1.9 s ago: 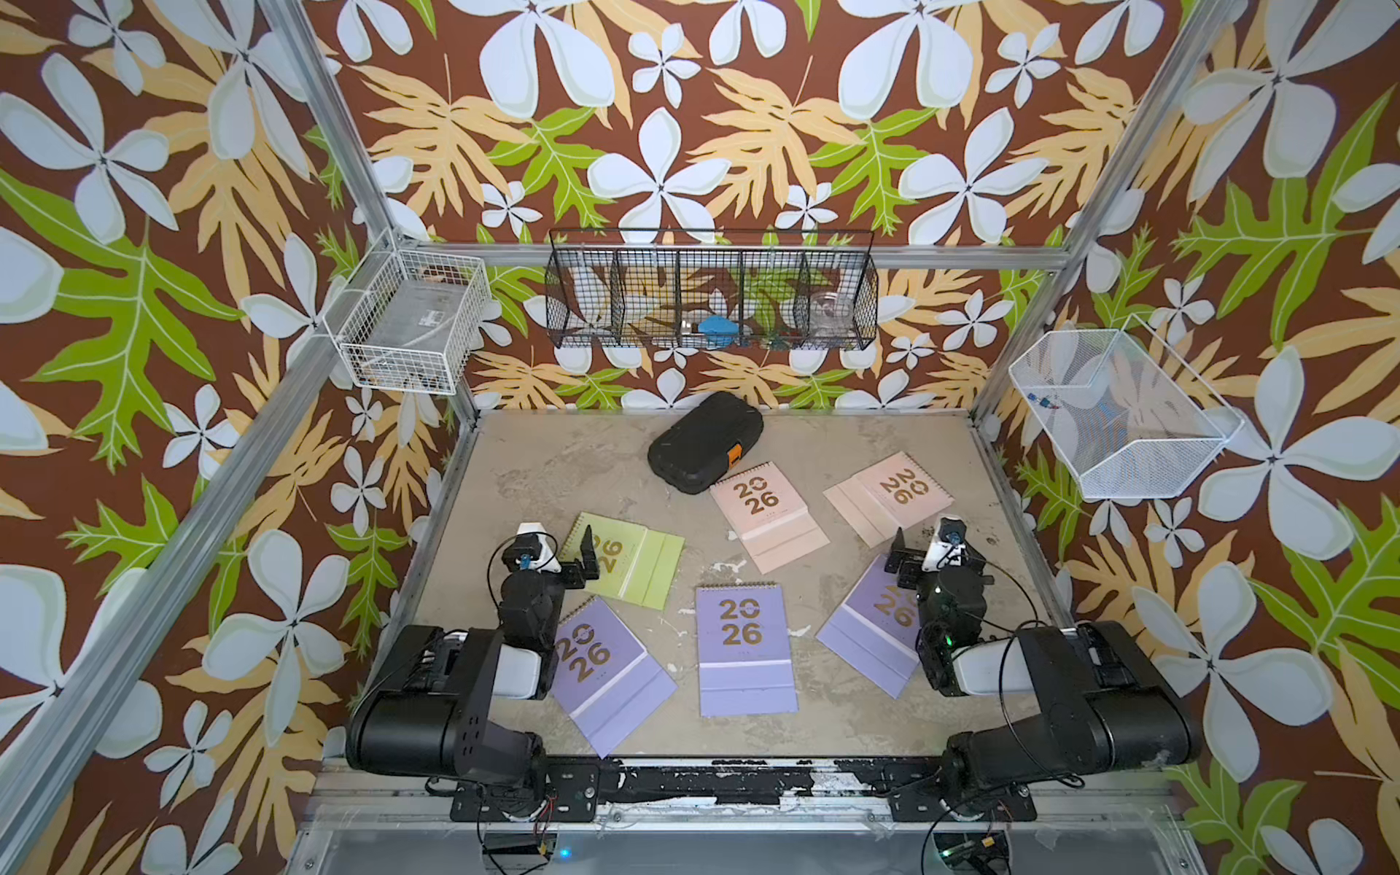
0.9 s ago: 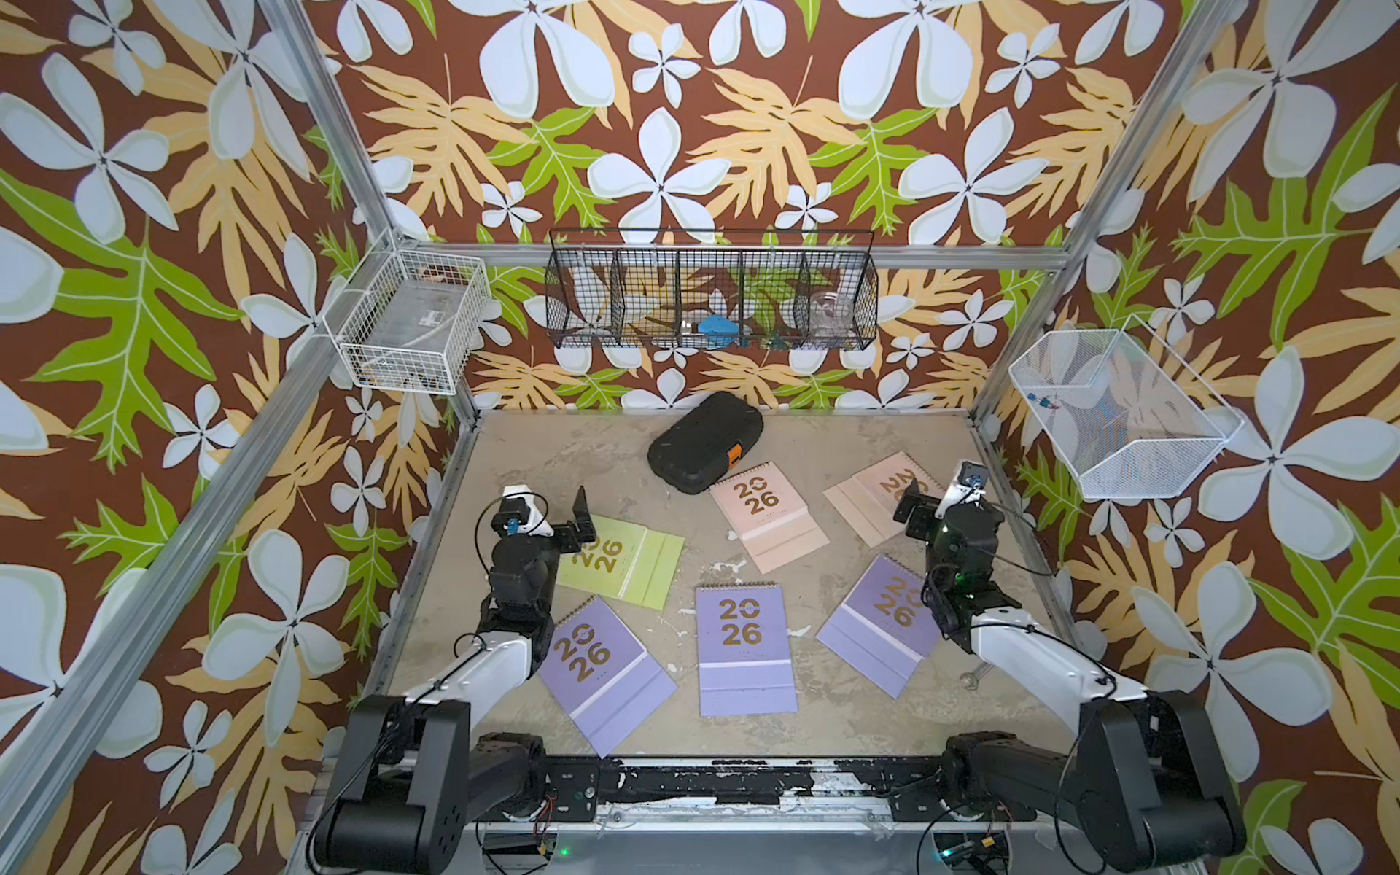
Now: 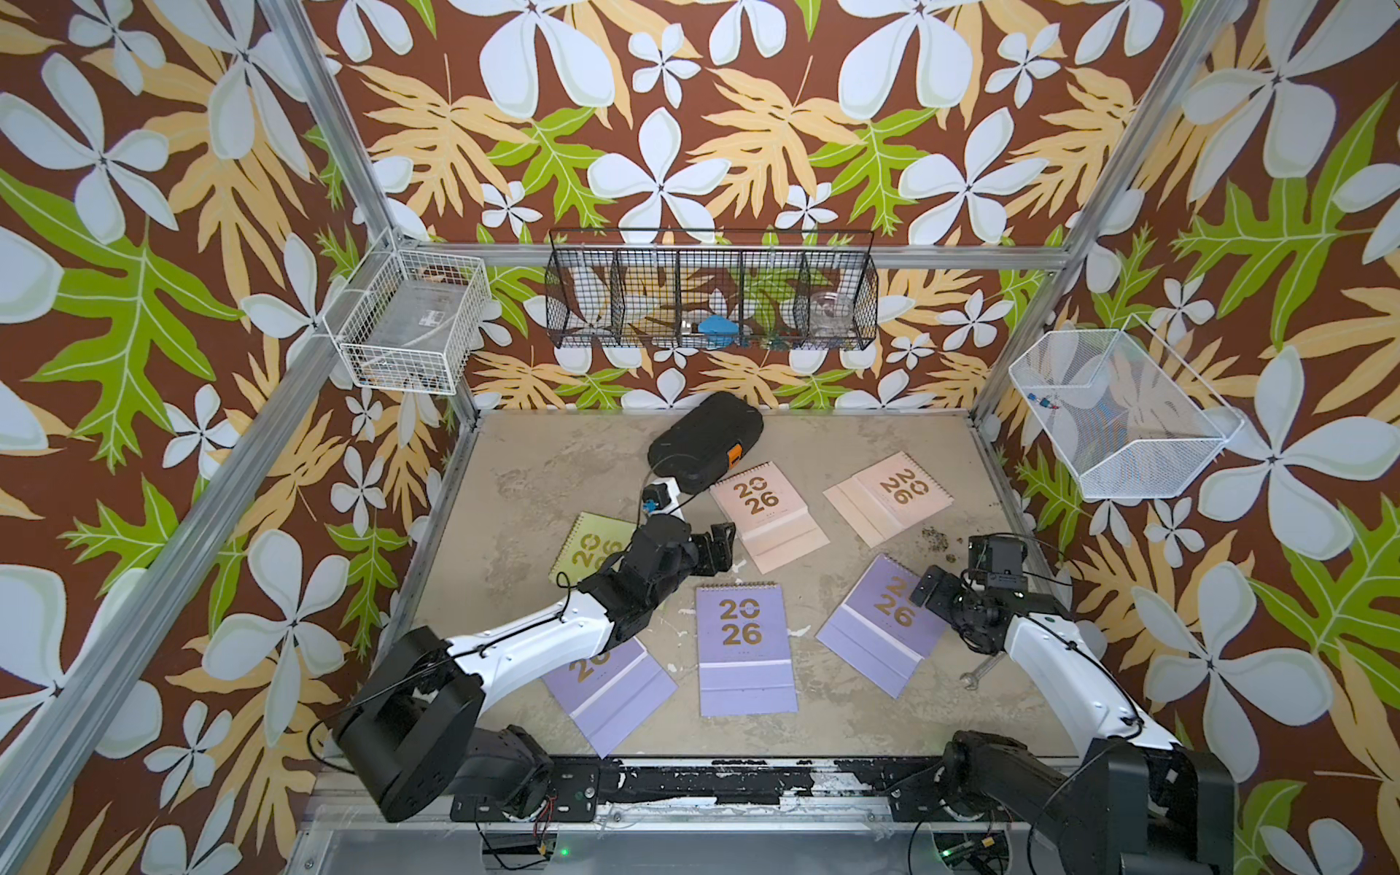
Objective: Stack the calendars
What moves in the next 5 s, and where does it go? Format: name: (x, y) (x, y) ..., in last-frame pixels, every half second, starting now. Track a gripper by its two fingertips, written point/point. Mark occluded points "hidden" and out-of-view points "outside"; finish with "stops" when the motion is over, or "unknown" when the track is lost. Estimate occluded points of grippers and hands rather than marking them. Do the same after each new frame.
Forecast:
purple calendar: (886, 623) (886, 623) (884, 623) (882, 622) (882, 621) (883, 621) (884, 618) (886, 613) (888, 608) (869, 583) (830, 587)
robot's left gripper: (691, 527)/(732, 526) (766, 556)/(797, 558) (803, 581)/(825, 580) (820, 592)/(834, 591) (828, 596)/(836, 595) (838, 600)/(844, 599) (840, 600)/(846, 599) (837, 597)/(843, 596) (828, 574)/(834, 573) (793, 549)/(799, 547) (724, 551)/(730, 549)
robot's right gripper: (920, 591)/(970, 625) (913, 598)/(958, 634) (901, 586)/(942, 617) (896, 591)/(936, 624) (898, 598)/(937, 635) (892, 591)/(927, 625) (886, 586)/(909, 621) (901, 600)/(909, 613) (907, 597)/(910, 603) (891, 571)/(895, 576) (847, 568)/(850, 571)

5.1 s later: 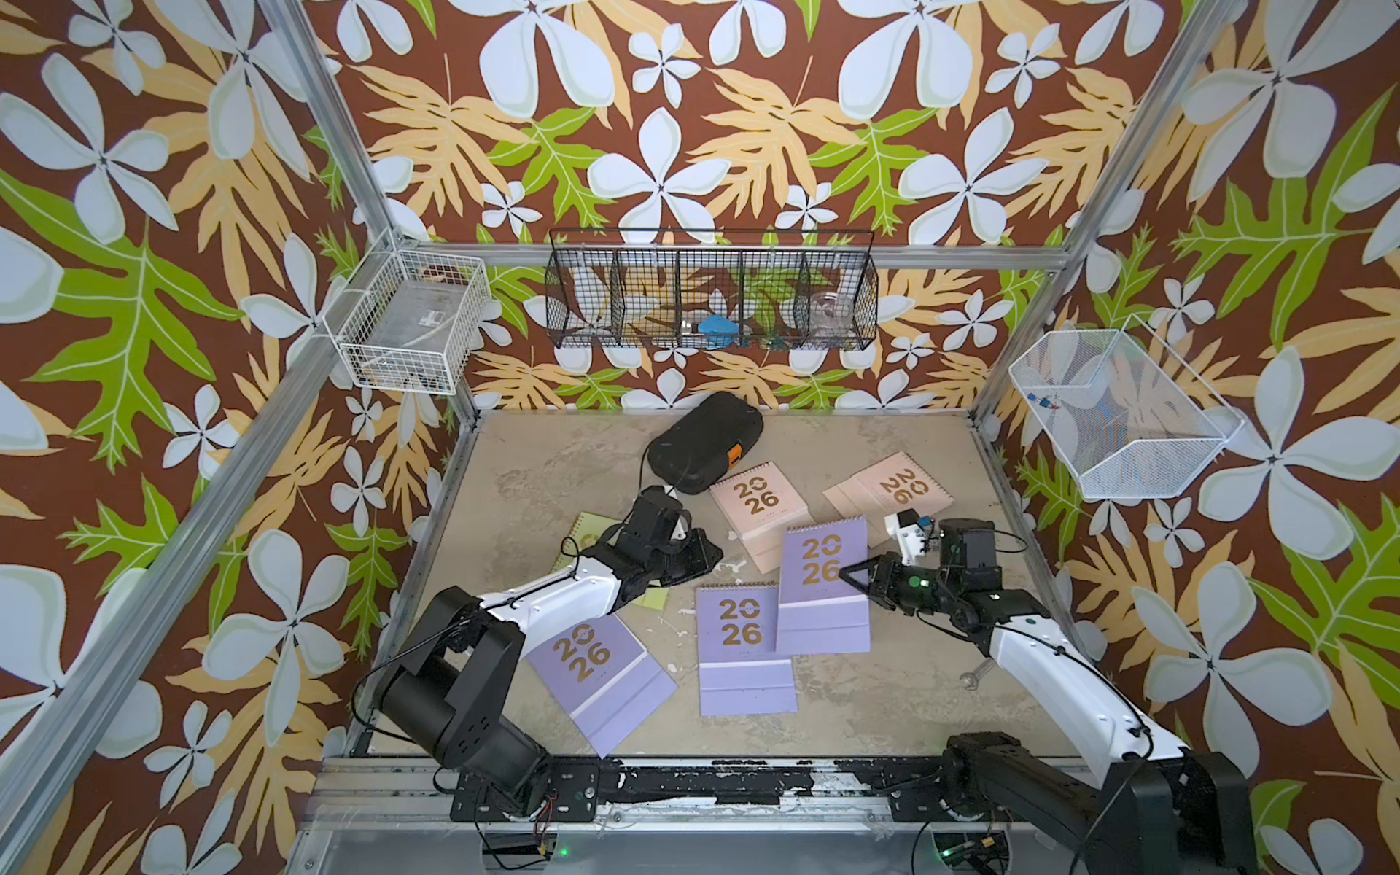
purple calendar: (825, 588) (781, 637) (764, 636) (750, 630) stops
robot's left gripper: (717, 556)/(722, 554) (686, 603)/(692, 600) (681, 622)/(687, 620) stops
robot's right gripper: (840, 573)/(844, 576) (798, 620)/(801, 622) (778, 624)/(781, 627) (766, 621)/(769, 624) (761, 625)/(764, 628) (759, 625)/(764, 630) (761, 625)/(769, 631) (766, 628)/(778, 635) (770, 629)/(783, 637) (768, 625)/(786, 636) (773, 623)/(798, 636)

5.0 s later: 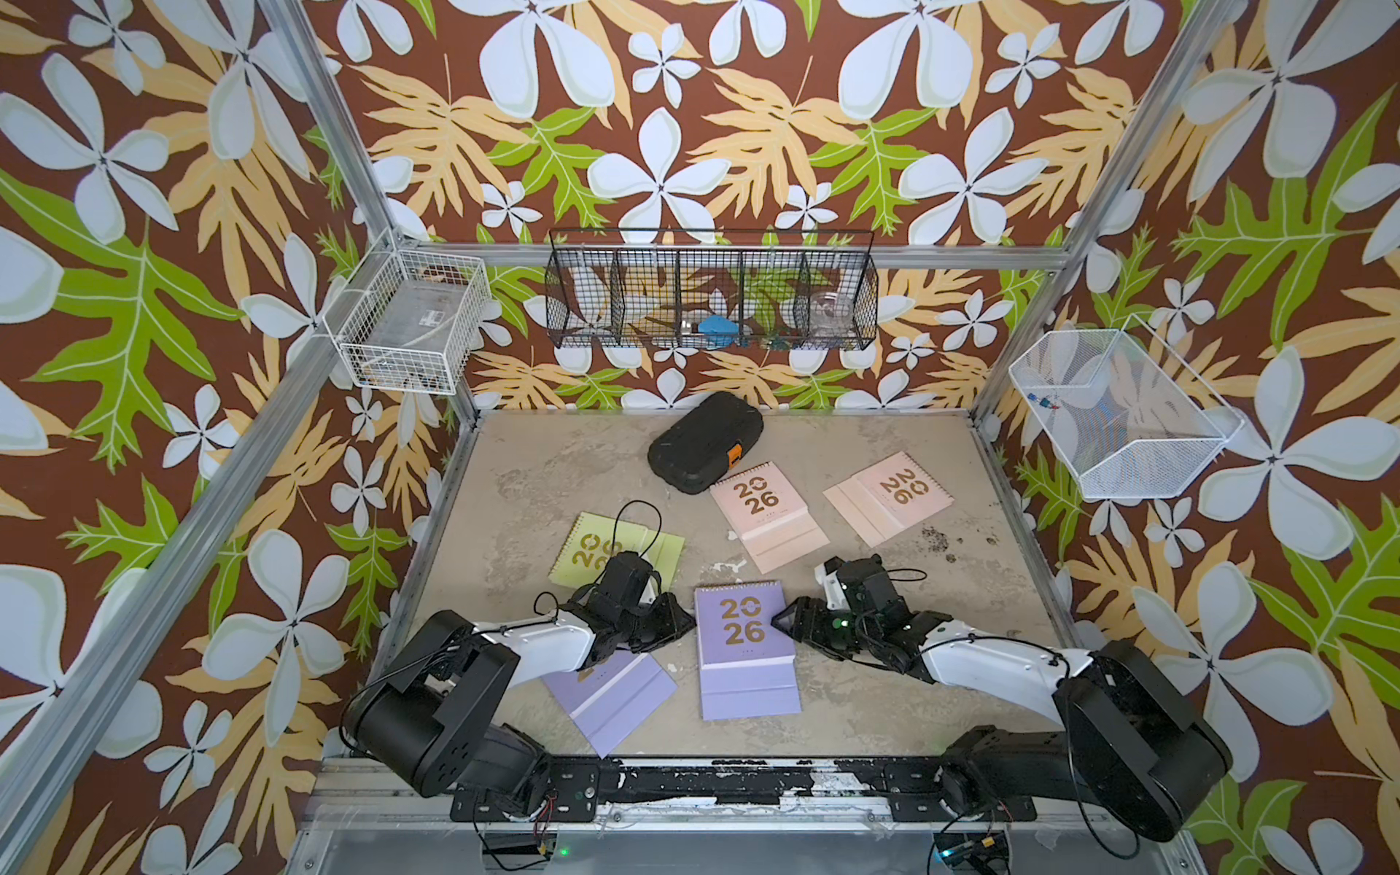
pink calendar: (768, 516) (768, 516) (768, 516) (768, 516) (770, 516) (772, 521) (774, 516) (778, 513) (783, 510) (797, 516) (801, 549)
robot's left gripper: (689, 626)/(694, 623) (690, 592)/(697, 589) (711, 546)/(717, 543) (724, 529)/(729, 526) (729, 530)/(733, 528) (733, 529)/(737, 527) (734, 528)/(738, 526) (735, 528)/(739, 526) (734, 525)/(738, 523) (726, 523)/(731, 520) (708, 546)/(712, 544)
robot's right gripper: (773, 622)/(799, 635) (801, 579)/(831, 594) (797, 517)/(827, 529) (786, 490)/(815, 501) (782, 497)/(808, 507) (789, 503)/(808, 516) (788, 496)/(799, 510) (787, 494)/(794, 504) (799, 496)/(802, 500) (815, 504)/(817, 507) (825, 533)/(827, 536)

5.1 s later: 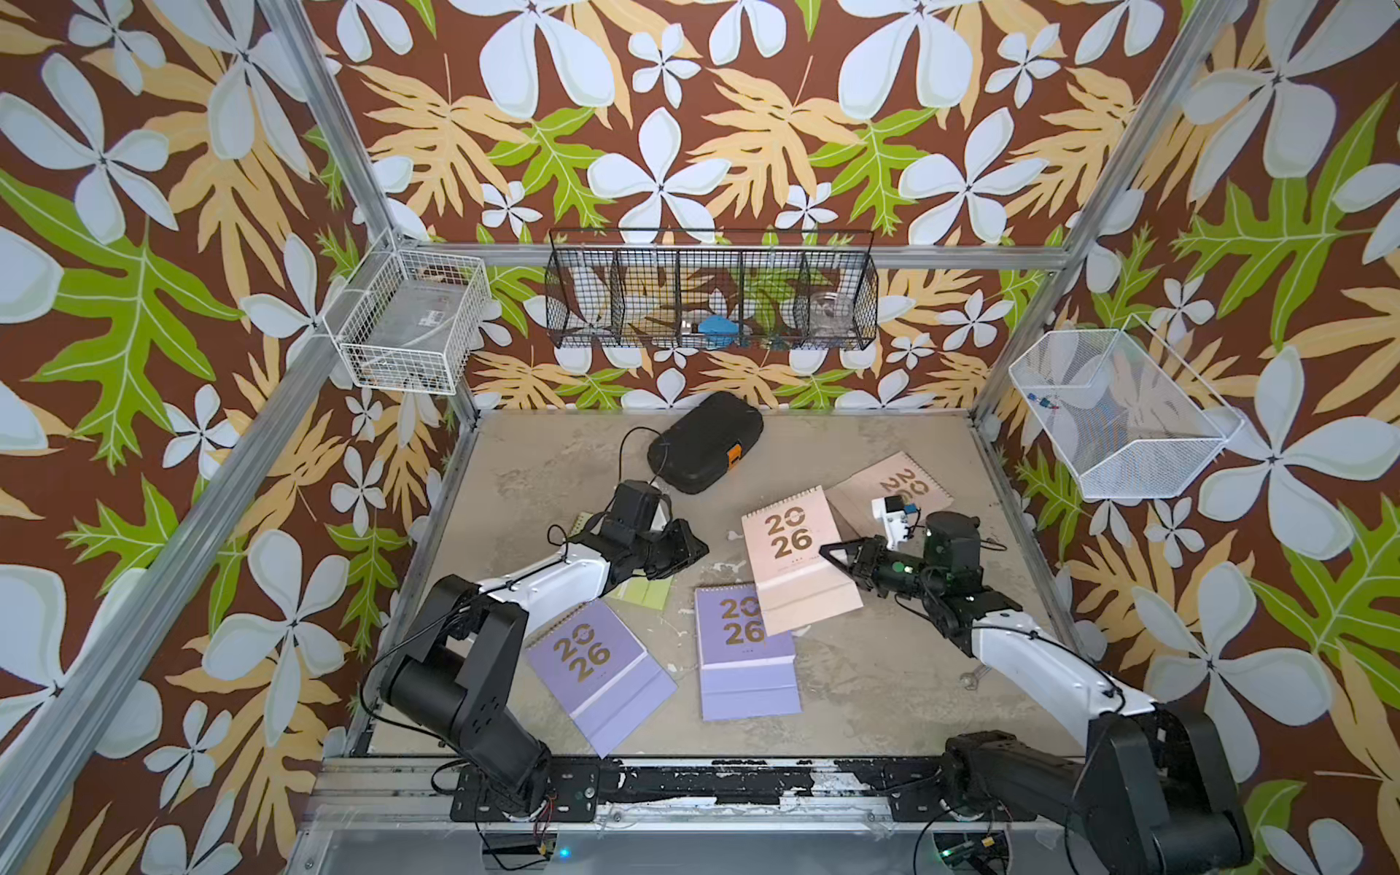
pink calendar: (801, 560) (782, 607) (767, 630) (758, 632) (755, 637) (752, 637) (752, 643) stops
robot's left gripper: (704, 552)/(708, 549) (681, 597)/(686, 595) (680, 616)/(685, 613) (685, 618)/(690, 615) (688, 618)/(693, 616) (689, 616)/(694, 613) (691, 615)/(696, 612) (691, 614)/(696, 612) (692, 614)/(696, 612) (692, 611)/(698, 608) (690, 603)/(698, 599)
robot's right gripper: (820, 550)/(823, 553) (805, 608)/(808, 611) (789, 619)/(792, 622) (779, 622)/(782, 625) (776, 627)/(778, 630) (773, 627)/(777, 632) (772, 633)/(778, 639) (771, 639)/(780, 647) (771, 639)/(783, 649) (769, 635)/(786, 649) (782, 623)/(808, 642)

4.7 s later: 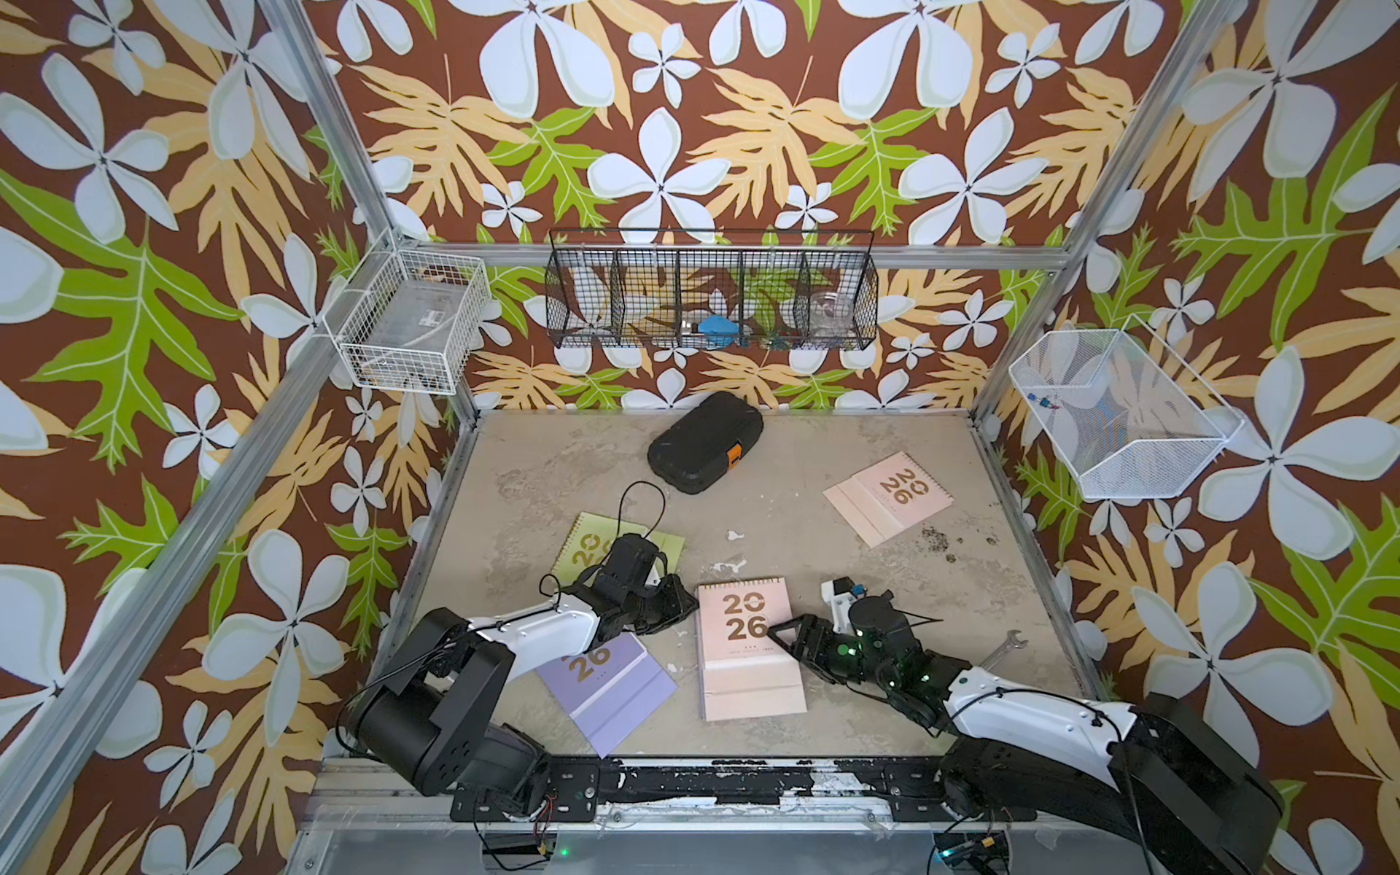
pink calendar: (888, 499) (888, 499) (888, 499) (888, 499) (884, 497) (855, 484) (822, 476) (812, 475) stops
robot's left gripper: (692, 608)/(698, 605) (694, 590)/(701, 586) (717, 546)/(725, 543) (731, 530)/(738, 526) (728, 527)/(736, 523) (726, 522)/(733, 518) (727, 519)/(735, 515) (744, 498)/(750, 494) (760, 493)/(764, 490) (765, 479)/(767, 477) (771, 482)/(773, 481)
robot's right gripper: (769, 632)/(790, 647) (791, 612)/(819, 632) (862, 541)/(898, 573) (877, 491)/(915, 520) (889, 484)/(928, 512) (863, 454)/(901, 475) (816, 467)/(851, 477) (820, 475)/(851, 491) stops

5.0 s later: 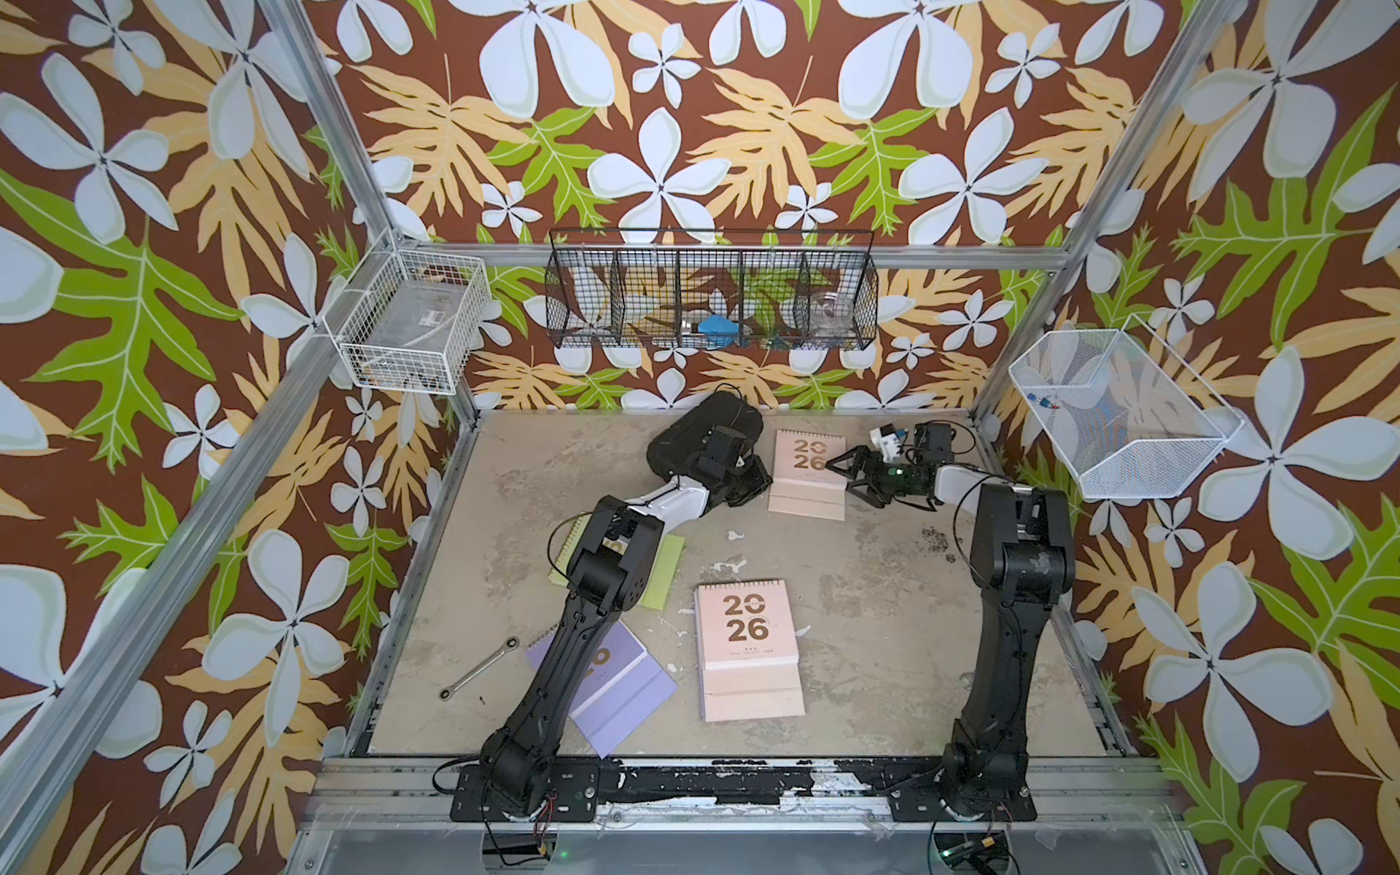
pink calendar: (809, 475) (803, 478) (798, 476) (797, 464) (800, 460) (805, 464) (816, 480) (817, 492) (818, 505) stops
robot's left gripper: (771, 482)/(773, 481) (766, 481)/(768, 479) (762, 480)/(764, 478) (761, 480)/(763, 478) (772, 489)/(774, 488) (771, 486)/(778, 480) (762, 489)/(782, 471) (768, 495)/(786, 474) (772, 510)/(789, 488) (789, 505)/(796, 492) (794, 494)/(796, 490)
robot's right gripper: (825, 472)/(844, 494) (826, 470)/(836, 492) (829, 471)/(831, 491) (832, 457)/(830, 472) (818, 462)/(818, 477) (822, 472)/(824, 478) (836, 499)/(836, 501) (839, 518)/(839, 521) (840, 522)/(840, 524) (841, 524)/(840, 527) (850, 512)/(850, 536)

